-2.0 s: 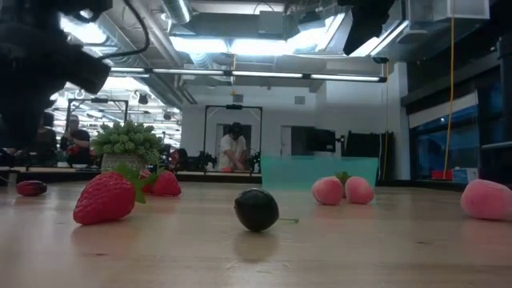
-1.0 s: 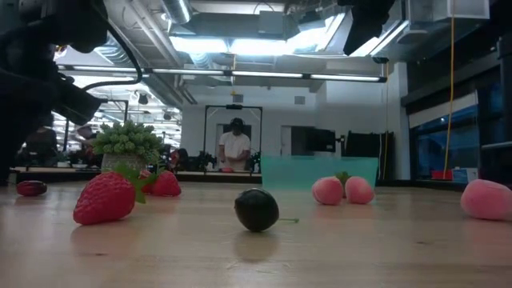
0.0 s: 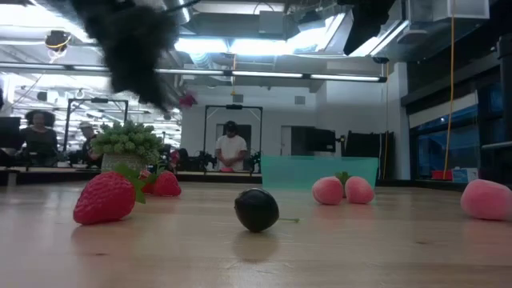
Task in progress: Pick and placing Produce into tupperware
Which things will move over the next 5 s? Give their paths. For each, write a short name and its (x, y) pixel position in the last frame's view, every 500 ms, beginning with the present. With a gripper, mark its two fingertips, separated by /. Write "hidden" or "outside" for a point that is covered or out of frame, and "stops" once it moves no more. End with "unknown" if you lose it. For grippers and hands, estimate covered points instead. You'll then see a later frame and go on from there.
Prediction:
dark red cherry: (187, 100) (247, 96) (291, 108) (303, 138) (299, 150) hidden hidden hidden hidden hidden hidden
robot's left gripper: (173, 110)/(173, 110) (251, 82)/(251, 82) (283, 120)/(283, 120) (294, 146)/(294, 146) (286, 158)/(286, 158) (294, 156)/(297, 154) (288, 114)/(292, 110) (261, 22)/(262, 19) (213, 27)/(214, 26) (170, 60)/(170, 59) (134, 105)/(137, 100)
robot's right gripper: (345, 53)/(345, 55) (350, 52)/(350, 53) (360, 30)/(362, 31) (361, 31)/(364, 32) (361, 31)/(364, 32) (361, 31)/(364, 32) (348, 16)/(351, 19) (314, 15)/(316, 18) (350, 48)/(351, 49) (377, 61)/(378, 64) (379, 76)/(381, 79)

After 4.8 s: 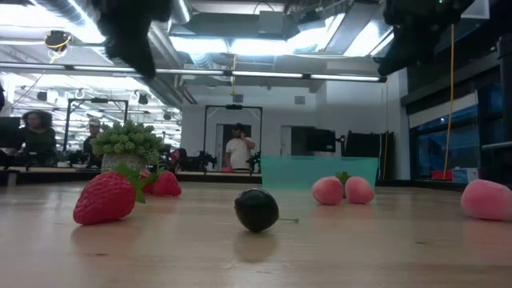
pink peach: hidden hidden hidden hidden hidden hidden hidden hidden hidden (321, 87) (330, 26)
robot's left gripper: (151, 82)/(153, 78) (119, 119)/(122, 115) (119, 122)/(120, 116) (96, 146)/(97, 142) (103, 144)/(103, 139) stops
robot's right gripper: (379, 74)/(381, 76) (376, 79)/(380, 85) (372, 92)/(377, 98) (370, 106)/(374, 111) (361, 132)/(365, 136) (336, 163)/(344, 166) (329, 186)/(339, 188) (325, 194)/(334, 194) (324, 183)/(326, 183) (318, 87)/(316, 91) (324, 28)/(322, 33)

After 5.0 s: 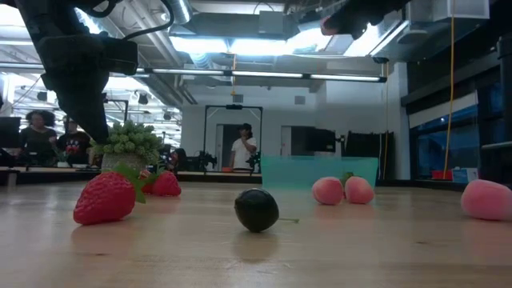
pink peach: (330, 26) (324, 77) (314, 145) hidden hidden hidden hidden hidden hidden hidden hidden
robot's left gripper: (104, 143)/(104, 139) (104, 143)/(104, 139) (104, 143)/(105, 139) (104, 143)/(105, 139) (106, 143)/(107, 138) (107, 142)/(108, 138) (109, 142)/(110, 137) (112, 141)/(114, 136) stops
robot's right gripper: (324, 28)/(322, 33) (316, 88)/(318, 91) (308, 149)/(312, 151) (297, 171)/(302, 172) (295, 179)/(301, 180) (303, 160)/(311, 161) (318, 71)/(325, 77) (356, 40)/(355, 54) (402, 78)/(390, 96) (375, 117)/(363, 128) (357, 172)/(345, 167)

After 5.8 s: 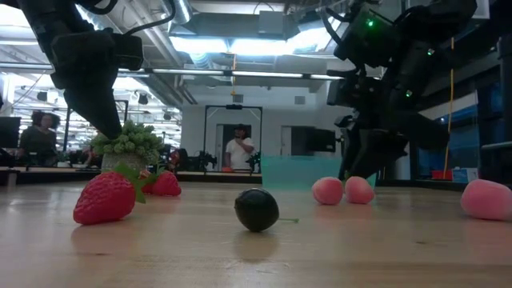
red strawberry with green leaves: (348, 186) (335, 155) (322, 125) (310, 94) (286, 139) (283, 164) (286, 176) stops
robot's right gripper: (349, 186)/(341, 182) (345, 184)/(344, 184) (322, 152)/(321, 152) (294, 87)/(294, 87) (273, 130)/(273, 130) (269, 153)/(269, 153) (270, 161)/(271, 162) (274, 138)/(278, 142) (323, 55)/(323, 65) (392, 38)/(385, 56) (416, 34)/(406, 56)

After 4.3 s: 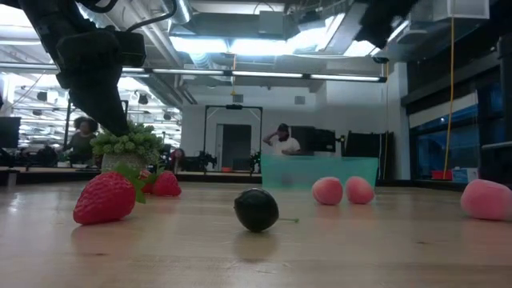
robot's left gripper: (122, 136)/(125, 132) (122, 136)/(125, 132) (133, 131)/(137, 124) stops
robot's right gripper: (363, 25)/(357, 41) (407, 51)/(400, 70) (446, 18)/(429, 43) (455, 42)/(425, 74) (396, 117)/(377, 129) (379, 170)/(360, 168) (377, 176)/(360, 174) (381, 190)/(362, 184) (370, 201)/(356, 194) stops

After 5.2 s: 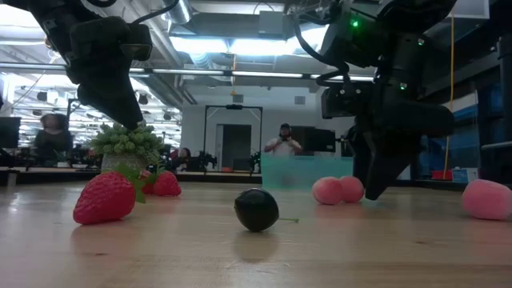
pink peach: (350, 190) (350, 190) (345, 190) (344, 190) (334, 170) (325, 150) (315, 133) (321, 127) (315, 150) hidden hidden
robot's right gripper: (371, 200)/(357, 195) (368, 199)/(352, 194) (359, 204)/(340, 199) (352, 205)/(337, 200) (327, 178)/(323, 177) (301, 118)/(303, 118) (309, 139)/(311, 140) (312, 128)/(313, 129) (315, 159)/(318, 160) (307, 177)/(310, 177) (304, 167)/(311, 168)

